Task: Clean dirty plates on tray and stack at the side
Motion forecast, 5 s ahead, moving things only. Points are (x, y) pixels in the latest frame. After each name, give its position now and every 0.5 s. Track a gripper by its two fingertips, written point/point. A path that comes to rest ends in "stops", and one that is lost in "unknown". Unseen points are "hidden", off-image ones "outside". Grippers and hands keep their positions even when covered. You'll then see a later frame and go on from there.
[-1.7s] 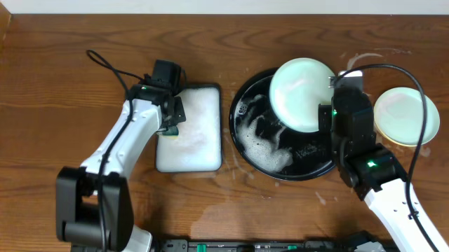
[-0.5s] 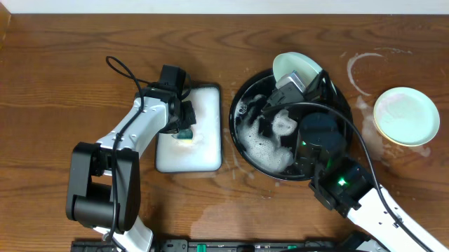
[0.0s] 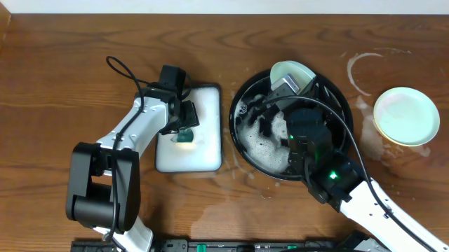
pale green plate: (297, 90) (301, 88) (309, 95) (298, 109) (345, 77) (405, 124) (407, 119) (407, 116) stops
robot's right gripper: (317, 79)/(317, 79) (319, 79)/(319, 79) (333, 89)/(333, 89) (323, 99)/(323, 99) (383, 90)/(383, 90) (428, 151)/(428, 151) (425, 149)/(426, 149) (415, 110)/(424, 139) (346, 110)/(369, 131) (277, 130)/(306, 134) (269, 143)/(297, 146)

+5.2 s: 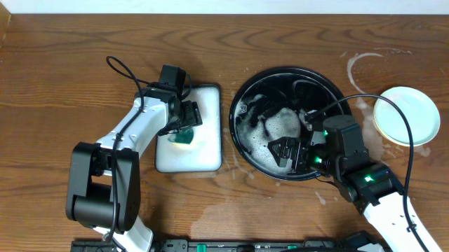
robot's left gripper: (171, 127)/(195, 120) (171, 127)/(195, 120) (171, 127)/(195, 120) (171, 127)/(195, 120) (171, 127)/(195, 120) (171, 127)/(195, 120) (171, 127)/(195, 120) (171, 127)/(195, 120) (165, 128)/(190, 121) (162, 122)/(188, 117) (149, 106)/(178, 105)
robot's right gripper: (269, 145)/(297, 147) (273, 152)/(301, 147) (294, 156)/(320, 149) (310, 150)/(341, 143) (314, 150)/(351, 139) stops

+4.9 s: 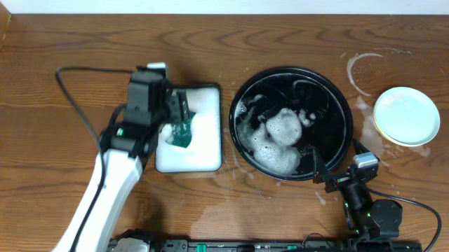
robot's left gripper: (153, 100)/(182, 98) (122, 121)/(153, 117) (115, 136)/(146, 131) (116, 139)/(147, 135) (122, 146)/(151, 141) stops

